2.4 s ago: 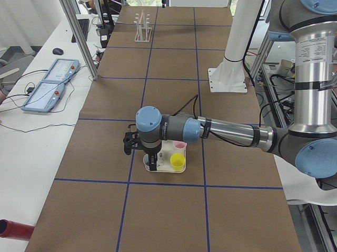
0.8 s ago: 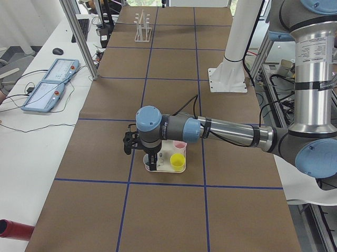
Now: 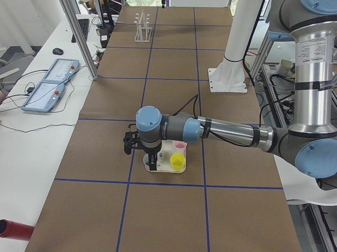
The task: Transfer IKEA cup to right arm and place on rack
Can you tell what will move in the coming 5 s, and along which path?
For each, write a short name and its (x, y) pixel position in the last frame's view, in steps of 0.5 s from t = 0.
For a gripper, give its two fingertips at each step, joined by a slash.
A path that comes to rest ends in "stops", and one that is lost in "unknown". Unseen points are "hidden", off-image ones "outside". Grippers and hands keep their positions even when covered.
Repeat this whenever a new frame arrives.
robot's left gripper: (154, 167)/(154, 149) (154, 167)/(154, 149) (154, 168)/(155, 150) (161, 165)/(163, 149) (168, 172)/(171, 156) (172, 175)/(174, 159) (175, 175)/(177, 159) (175, 175)/(177, 160) stops

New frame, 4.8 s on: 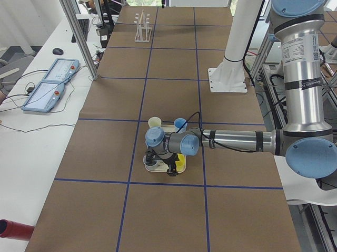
bright yellow cup: (177, 162) (178, 159) (180, 156) (175, 147) (162, 131) (150, 115) (146, 100) (144, 89) (142, 82) (140, 77) (140, 69)
robot's left gripper: (176, 174)/(178, 161) (178, 168)/(178, 167) (181, 164)/(181, 164) (176, 156)/(176, 155) (163, 141)/(163, 141) (151, 120)/(151, 119) (147, 103)/(147, 103) (148, 90)/(148, 89) (145, 86)/(144, 86) (140, 85)/(140, 84) (140, 80)/(140, 80)
robot's right gripper: (164, 9)/(165, 5) (164, 9)/(165, 5) (164, 9)/(164, 5) (162, 11)/(162, 7) (160, 15)/(158, 12) (160, 20)/(156, 17) (157, 24)/(153, 22) (153, 29)/(152, 27) (152, 34)/(152, 33) (152, 38)/(154, 39) (152, 37)/(154, 40)

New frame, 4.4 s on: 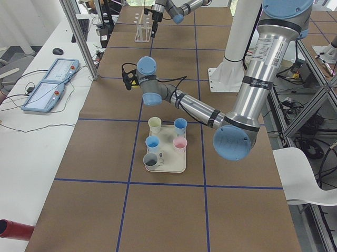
bright yellow cup: (140, 79) (140, 71) (140, 63) (143, 51) (148, 38) (154, 31) (159, 28) (164, 26) (167, 25) stops
robot's left gripper: (141, 85)/(141, 85) (140, 83)/(140, 83) (142, 70)/(142, 69) (146, 56)/(146, 56) (152, 41)/(151, 41) (161, 37)/(160, 37) (167, 33)/(167, 32) (170, 29)/(170, 29) (173, 29)/(173, 29) stops
robot's right gripper: (153, 38)/(153, 38) (152, 38)/(154, 40) (152, 35)/(154, 39) (154, 30)/(156, 37) (156, 25)/(158, 35) (158, 20)/(160, 32) (164, 17)/(165, 31) (165, 18)/(167, 32) stops

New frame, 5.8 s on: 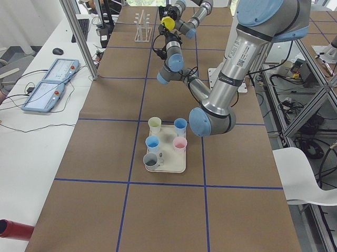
bright yellow cup: (168, 24) (157, 28) (146, 28) (144, 18) (146, 7) (149, 10) (151, 14) (151, 17) (150, 18) (149, 18) (148, 20)
robot's left gripper: (175, 31)/(164, 24) (168, 39)/(159, 29) (159, 55)/(153, 41) (147, 66)/(144, 52) (135, 78)/(132, 63) (131, 91)/(130, 76) stops
robot's right gripper: (164, 18)/(165, 29) (156, 23)/(157, 32) (145, 25)/(146, 29) (140, 14)/(140, 14) (145, 8)/(144, 5) (151, 9)/(149, 5) (152, 16)/(150, 12) (150, 18)/(148, 14) (149, 18)/(147, 14) (149, 20)/(147, 16) (148, 22)/(147, 17)

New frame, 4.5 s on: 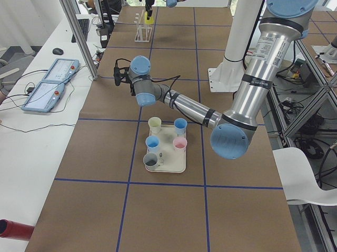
bright yellow cup: (149, 18) (148, 20) (148, 22) (147, 23) (147, 25) stops
robot's left gripper: (132, 92)/(131, 77) (132, 91)/(131, 76) (133, 91)/(132, 76) (133, 91)/(132, 76) (132, 98)/(131, 83) (130, 131)/(134, 115) (151, 156)/(153, 140) (170, 157)/(171, 142) (178, 156)/(178, 142) (180, 156)/(180, 146) (183, 144)/(183, 144)

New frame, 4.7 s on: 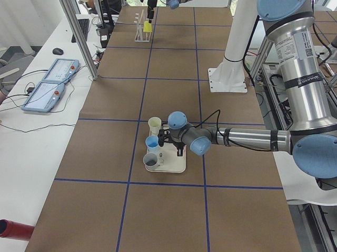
pink cup: (180, 145) hidden hidden hidden (156, 82) hidden hidden hidden (161, 31) (164, 23) (168, 18)
robot's left gripper: (181, 153)/(181, 148) (181, 142)/(181, 142) (179, 132)/(179, 131) (168, 106)/(168, 106) (157, 78)/(157, 77) (158, 64)/(158, 64) (159, 54)/(159, 54) (160, 47)/(160, 46) (164, 36)/(164, 36) (169, 27)/(169, 26) (173, 21)/(173, 21)
robot's right gripper: (150, 24)/(149, 20) (150, 24)/(149, 19) (150, 23)/(149, 19) (149, 20)/(150, 17) (152, 15)/(154, 17) (157, 12)/(159, 16) (160, 9)/(162, 14) (159, 4)/(162, 12) (161, 1)/(164, 13) (167, 1)/(170, 16) (172, 2)/(174, 17)

